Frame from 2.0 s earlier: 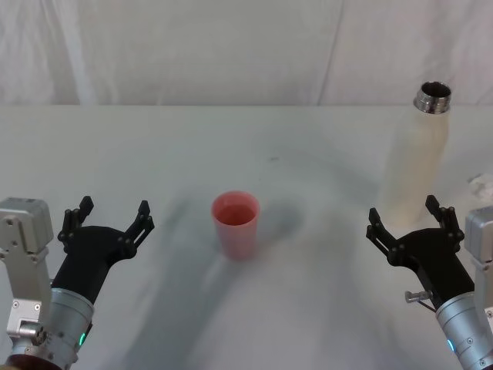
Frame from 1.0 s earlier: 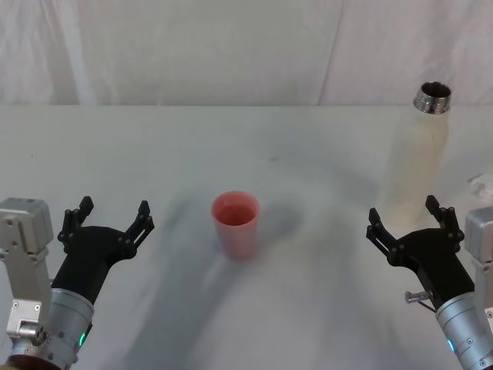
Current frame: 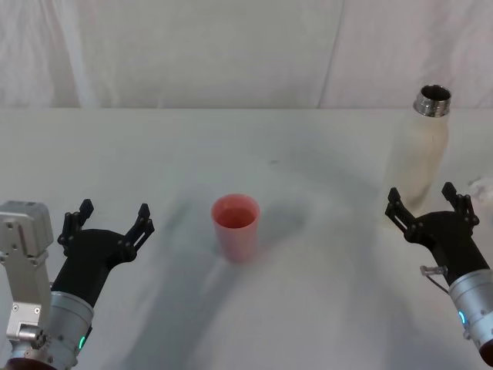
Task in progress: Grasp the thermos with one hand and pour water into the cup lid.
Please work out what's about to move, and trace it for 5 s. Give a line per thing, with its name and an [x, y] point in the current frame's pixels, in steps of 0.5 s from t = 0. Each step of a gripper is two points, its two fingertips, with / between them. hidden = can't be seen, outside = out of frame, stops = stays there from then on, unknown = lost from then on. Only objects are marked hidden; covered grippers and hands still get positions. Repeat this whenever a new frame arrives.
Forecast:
cream thermos bottle with steel neck: [415, 158] [415, 158] [414, 157] [415, 157] [418, 153] [420, 150] [420, 141] [416, 124] [402, 121] [388, 128] [385, 130]
robot's right gripper: [393, 184]/[444, 180] [391, 172]/[441, 168] [388, 163]/[437, 158] [386, 154]/[435, 149] [386, 151]/[434, 146] [387, 151]/[433, 146] [390, 132]/[439, 123] [382, 126]/[433, 106] [367, 130]/[414, 99] [355, 137]/[397, 101] [355, 137]/[397, 101]

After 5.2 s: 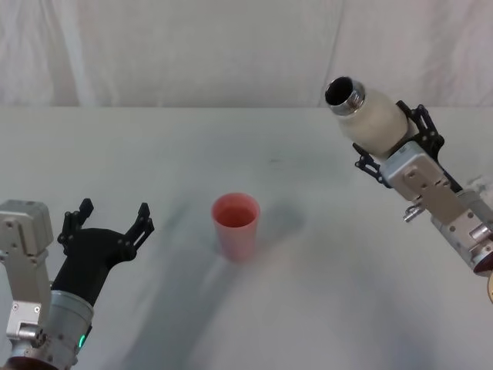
cream thermos bottle with steel neck: [383, 130] [357, 132] [332, 144] [316, 158] [312, 160] [312, 160] [315, 162] [317, 163] [319, 163] [318, 161] [317, 159]
robot's right gripper: [351, 140]/[392, 103] [331, 146]/[364, 105] [302, 167]/[326, 123] [293, 183]/[307, 139] [288, 187]/[295, 142] [294, 180]/[301, 138] [295, 183]/[300, 141] [299, 186]/[302, 145] [300, 185]/[303, 144] [301, 181]/[304, 141] [300, 180]/[302, 140]

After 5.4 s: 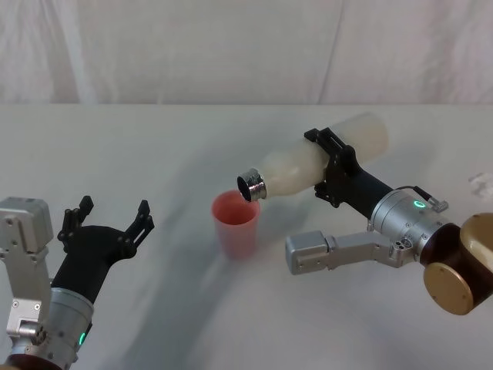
cream thermos bottle with steel neck: [317, 157] [317, 157] [317, 157] [317, 156] [317, 153] [317, 149] [317, 147] [316, 145] [319, 143] [332, 135] [347, 131]
robot's right gripper: [299, 182]/[300, 141] [299, 181]/[300, 141] [300, 178]/[301, 138] [299, 176]/[300, 135] [299, 174]/[300, 134] [300, 172]/[300, 133] [300, 171]/[301, 131] [299, 169]/[302, 128] [293, 166]/[306, 123] [299, 152]/[324, 109] [316, 138]/[352, 99]

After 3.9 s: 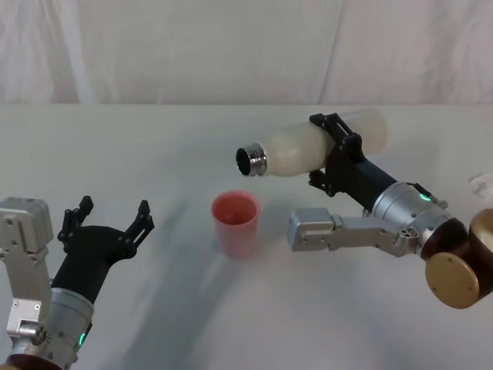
cream thermos bottle with steel neck: [316, 144] [329, 137] [343, 129] [364, 135] [386, 141] [409, 146] [419, 148] [417, 156] [414, 160] stops
robot's right gripper: [294, 167]/[305, 124] [296, 155]/[320, 111] [312, 139]/[348, 100] [329, 135]/[371, 101] [354, 146]/[400, 122] [380, 144]/[428, 133] [389, 146]/[436, 138] [387, 154]/[434, 146] [384, 158]/[430, 148] stops

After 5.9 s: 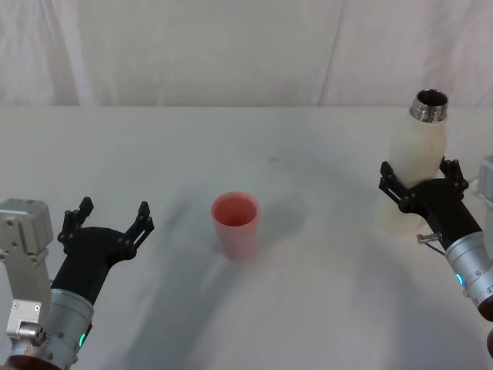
robot's right gripper: [383, 160]/[431, 149] [385, 162]/[434, 151] [390, 167]/[439, 156] [394, 177]/[443, 167] [392, 195]/[441, 182] [379, 213]/[428, 197] [363, 221]/[412, 203] [351, 219]/[398, 201] stops

